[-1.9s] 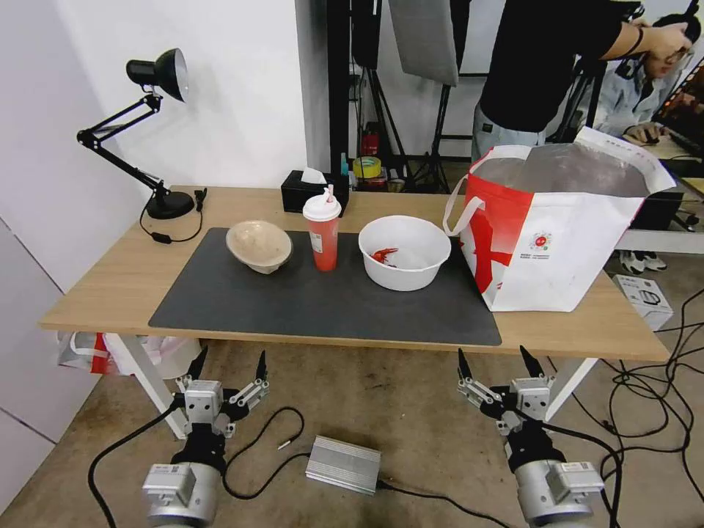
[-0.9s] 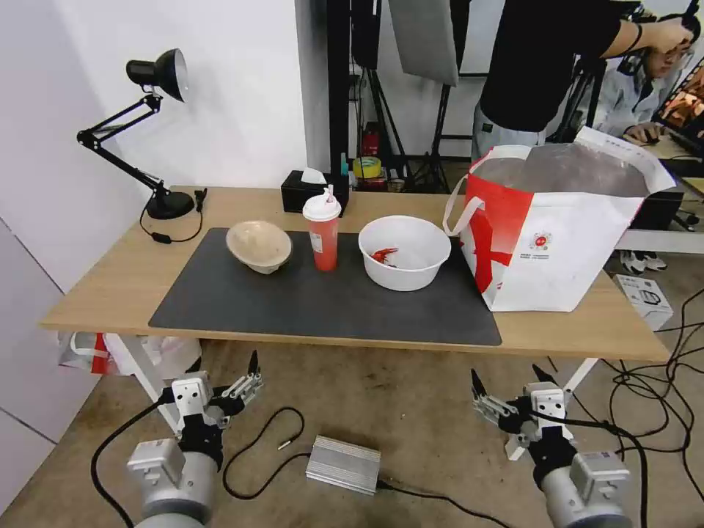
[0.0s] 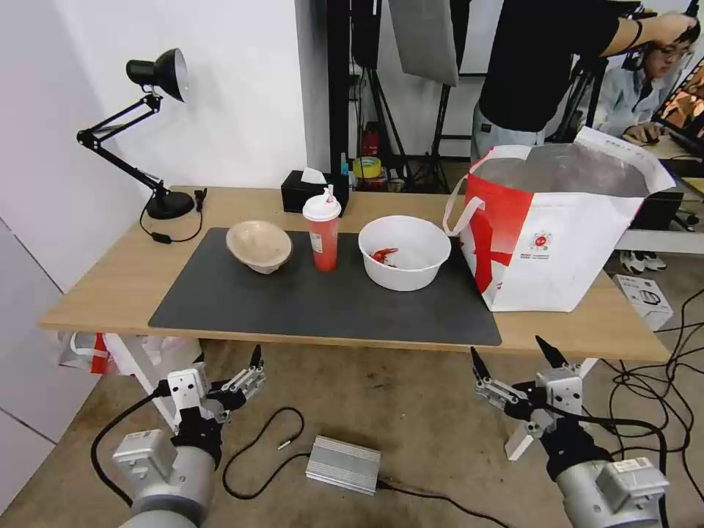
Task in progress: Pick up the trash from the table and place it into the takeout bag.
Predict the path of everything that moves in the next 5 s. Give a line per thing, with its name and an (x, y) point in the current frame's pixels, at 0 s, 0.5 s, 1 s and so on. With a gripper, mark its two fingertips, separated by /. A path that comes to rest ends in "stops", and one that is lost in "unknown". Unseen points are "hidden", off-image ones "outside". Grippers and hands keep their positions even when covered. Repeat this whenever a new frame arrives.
robot's left gripper: (201, 358)/(259, 347) (194, 349)/(255, 340) (192, 346)/(254, 338) (191, 344)/(253, 335) (193, 340)/(254, 332) (197, 340)/(258, 333) (200, 341)/(261, 333) (199, 343)/(260, 335) (200, 345)/(261, 337) stops
robot's right gripper: (539, 340)/(474, 350) (528, 330)/(465, 347) (508, 273)/(448, 302) (491, 247)/(439, 282) (479, 225)/(434, 268) (479, 217)/(443, 264) (480, 208)/(450, 260) (464, 219)/(438, 268) (448, 215)/(427, 265) (429, 223)/(413, 271) (412, 226)/(401, 272)

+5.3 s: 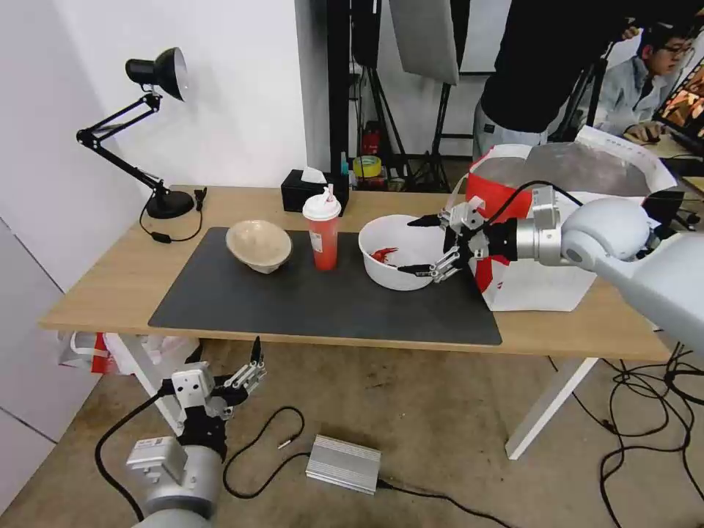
robot's right gripper: (411, 225)/(401, 269) (410, 224)/(400, 265) (410, 227)/(397, 262) (412, 233)/(398, 267) (412, 236)/(398, 268) (408, 239)/(396, 272) (409, 244)/(399, 277) (411, 250)/(403, 283) stops

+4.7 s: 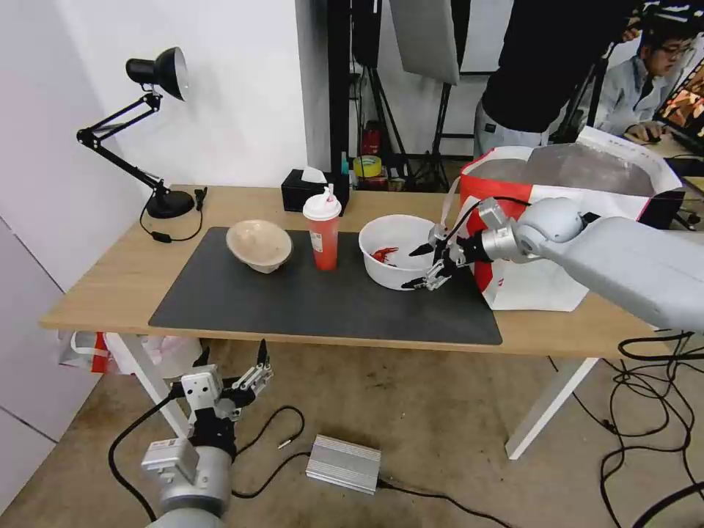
white plastic bowl: (404, 253) (404, 253) (404, 253) (404, 253) (404, 253) (401, 254) (398, 254) (394, 255) (393, 254) (399, 248) (403, 234)
robot's right gripper: (412, 255)/(404, 286) (411, 252)/(403, 282) (404, 248)/(395, 277) (397, 250)/(389, 279) (393, 255)/(386, 285) (392, 259)/(385, 286) (388, 270)/(386, 281) (383, 280)/(383, 280) (381, 276)/(381, 276) (384, 269)/(384, 269) (388, 248)/(388, 248)

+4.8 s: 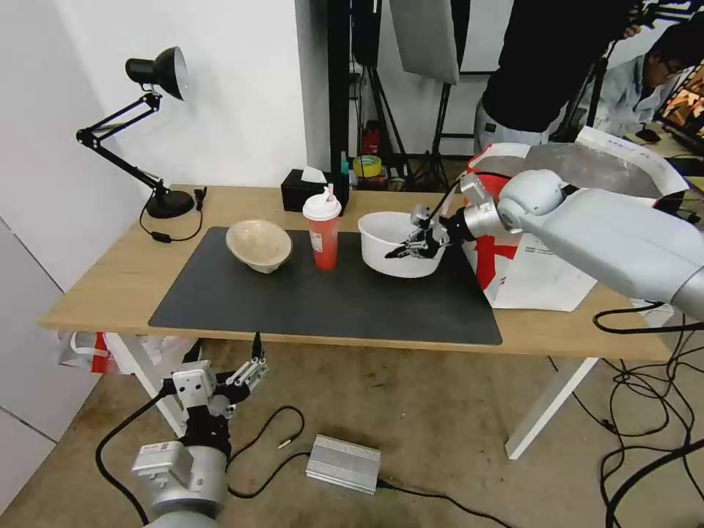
white plastic bowl: (404, 244) (402, 219) (401, 193) (407, 167) (424, 139) (441, 110) (452, 86) (461, 82) (478, 99) (508, 109) (533, 116)
robot's right gripper: (388, 256)/(388, 256) (387, 233)/(387, 233) (382, 206)/(381, 206) (389, 184)/(389, 184) (398, 150)/(398, 150) (424, 120)/(424, 120) (434, 90)/(434, 90) (444, 91)/(444, 92) (462, 106)/(462, 106) (496, 111)/(496, 111) (516, 123)/(516, 123)

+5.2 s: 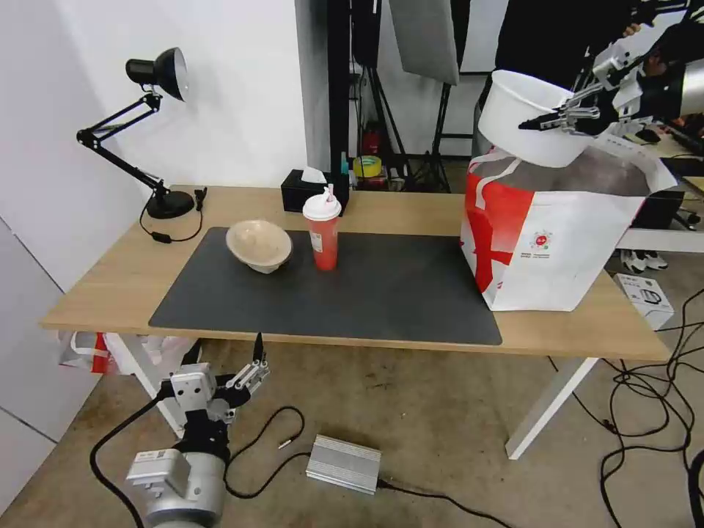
white plastic bowl: (540, 119) (550, 138) (553, 153) (552, 164) (549, 173) (545, 181) hidden hidden hidden hidden hidden
robot's right gripper: (522, 124)/(522, 124) (533, 145)/(533, 145) (536, 160)/(536, 160) (534, 170)/(534, 171) (535, 176)/(535, 176) (532, 180)/(532, 180) (532, 169)/(526, 179) (539, 157)/(525, 181) (544, 129)/(527, 159) (546, 117)/(518, 150) (540, 115)/(499, 151)

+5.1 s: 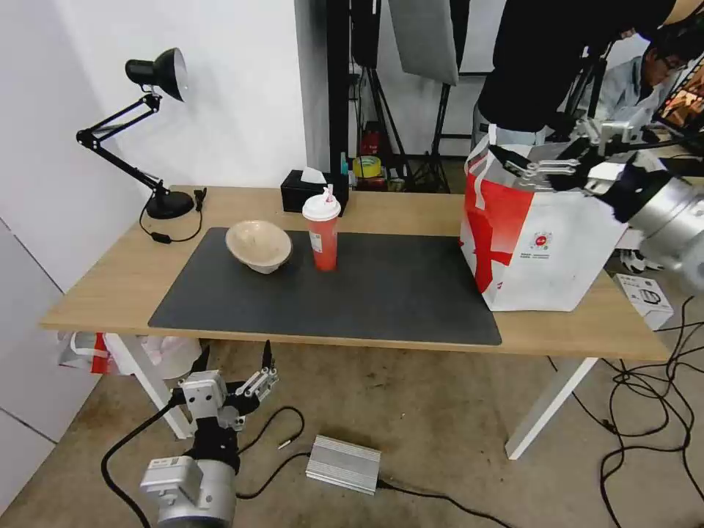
robot's left gripper: (206, 352)/(269, 344) (203, 351)/(267, 342) (200, 353)/(264, 343) (197, 351)/(261, 341) (200, 350)/(263, 340) (197, 348)/(260, 337) (189, 349)/(254, 336) (186, 349)/(251, 336) stops
robot's right gripper: (536, 113)/(493, 148) (520, 134)/(464, 158) (520, 169)/(462, 180) (533, 214)/(473, 215) (532, 273)/(470, 272) (521, 310)/(458, 309) (512, 328)/(450, 328) (511, 341)/(448, 342) (512, 353)/(449, 352) (513, 361)/(450, 359) (513, 359)/(451, 357)

